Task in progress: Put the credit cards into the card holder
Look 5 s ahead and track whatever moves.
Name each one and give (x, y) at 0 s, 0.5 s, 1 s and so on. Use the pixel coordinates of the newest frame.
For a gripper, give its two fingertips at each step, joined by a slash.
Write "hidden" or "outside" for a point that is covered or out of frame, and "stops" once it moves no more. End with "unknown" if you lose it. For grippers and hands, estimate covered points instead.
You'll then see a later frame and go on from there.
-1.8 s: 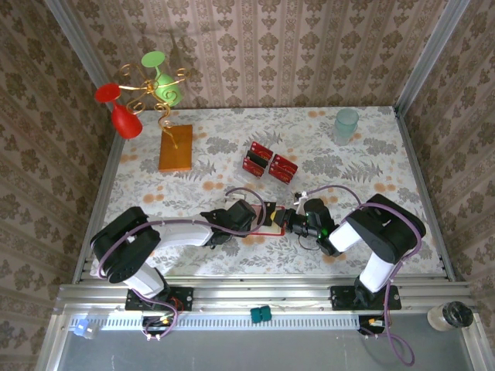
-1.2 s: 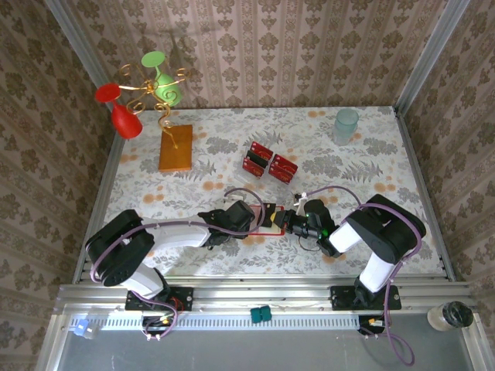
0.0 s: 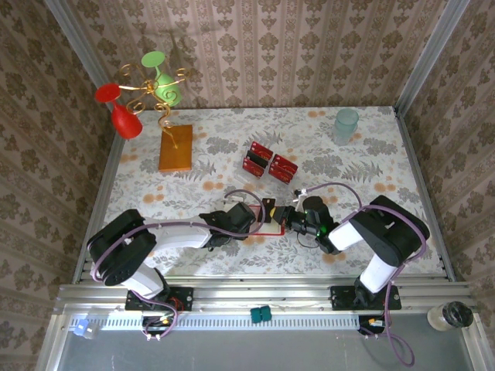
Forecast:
black credit card: (267, 210) (266, 210) (265, 211) (264, 215) (264, 218) (264, 220) (263, 221) (261, 220) (260, 220) (258, 220) (252, 220)
robot's right gripper: (271, 212)/(272, 212) (271, 211)/(271, 211) (270, 212)/(270, 213) (269, 216)/(269, 216) (269, 220)/(270, 221) (269, 222)/(269, 222) (268, 223)/(269, 223) (266, 223)/(266, 223) (265, 216)/(272, 218) (263, 219)/(267, 220) (254, 219)/(257, 219)

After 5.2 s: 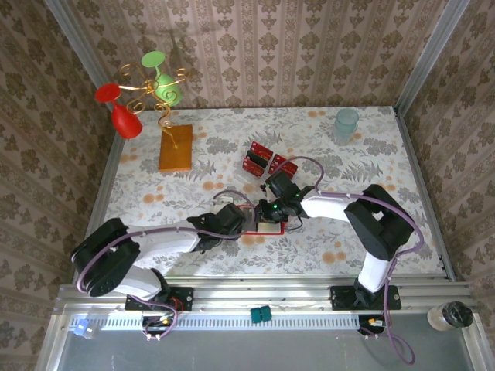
robot's left gripper: (217, 220)/(235, 223) (208, 215)/(227, 216) (210, 218)/(228, 219) (212, 216)/(230, 218) (213, 216)/(230, 218) (213, 216)/(230, 218) (213, 216)/(231, 217) (213, 211)/(233, 213) (212, 203)/(239, 204) (215, 206)/(241, 206) (222, 210)/(247, 210)
robot's right gripper: (255, 218)/(258, 219) (257, 216)/(260, 216) (257, 216)/(259, 216) (252, 216)/(254, 216) (254, 210)/(256, 210) (256, 217)/(257, 217) (255, 219)/(257, 219) (260, 204)/(270, 203) (282, 216)/(297, 217) (285, 221)/(288, 221) (281, 219)/(282, 219)

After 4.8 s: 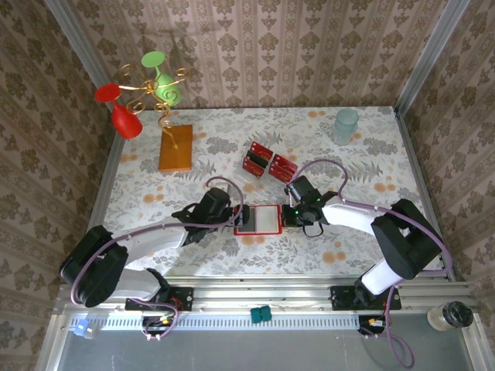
robot's left gripper: (219, 209)/(245, 209) (223, 209)/(248, 209) (223, 213)/(248, 213) (226, 213)/(251, 213) (231, 211)/(255, 211) (246, 208)/(269, 208) (256, 210)/(279, 211) (265, 216)/(287, 217) (256, 200)/(278, 200) (196, 201)/(219, 194) (197, 214)/(222, 209)
robot's right gripper: (283, 220)/(284, 220) (277, 221)/(278, 221) (277, 222)/(278, 222) (277, 222)/(278, 222) (277, 222)/(278, 222) (276, 220)/(279, 220) (294, 200)/(303, 203) (305, 205)/(313, 208) (293, 204)/(301, 207) (235, 204)/(243, 204) (258, 212)/(265, 212)

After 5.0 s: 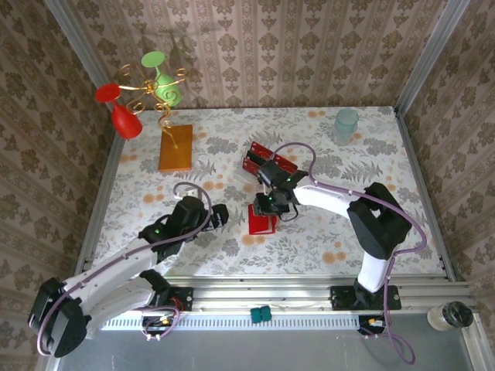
robot's left gripper: (197, 214)/(222, 209) (216, 209)/(242, 210) (226, 212)/(251, 216) (228, 214)/(253, 219) stops
robot's right gripper: (257, 212)/(265, 212) (263, 218)/(269, 218) (263, 218)/(270, 218) (271, 202)/(278, 203) (278, 209)/(286, 209) (280, 211)/(284, 211) (280, 212)/(281, 212) (271, 216)/(271, 216) stops

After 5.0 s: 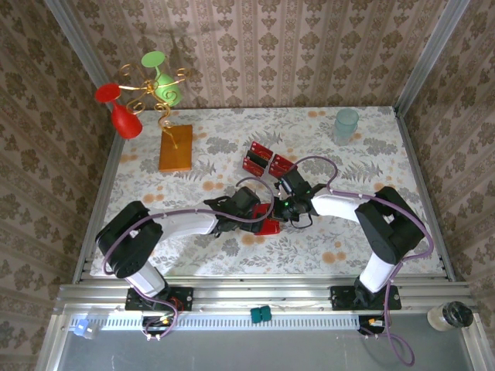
robot's left gripper: (232, 211)/(257, 219) (232, 212)/(257, 219) (233, 212)/(258, 220) (233, 212)/(258, 220) (233, 212)/(258, 220) (233, 212)/(258, 220) (233, 212)/(258, 220) (232, 212)/(258, 220) (231, 208)/(257, 216) (190, 181)/(219, 182) (143, 185)/(174, 183)
robot's right gripper: (269, 217)/(269, 217) (269, 217)/(269, 217) (271, 214)/(271, 214) (270, 213)/(270, 213) (269, 214)/(270, 214) (270, 216)/(270, 216) (269, 217)/(270, 217) (269, 215)/(275, 217) (281, 191)/(294, 195) (319, 196)/(345, 203) (352, 187)/(380, 200)

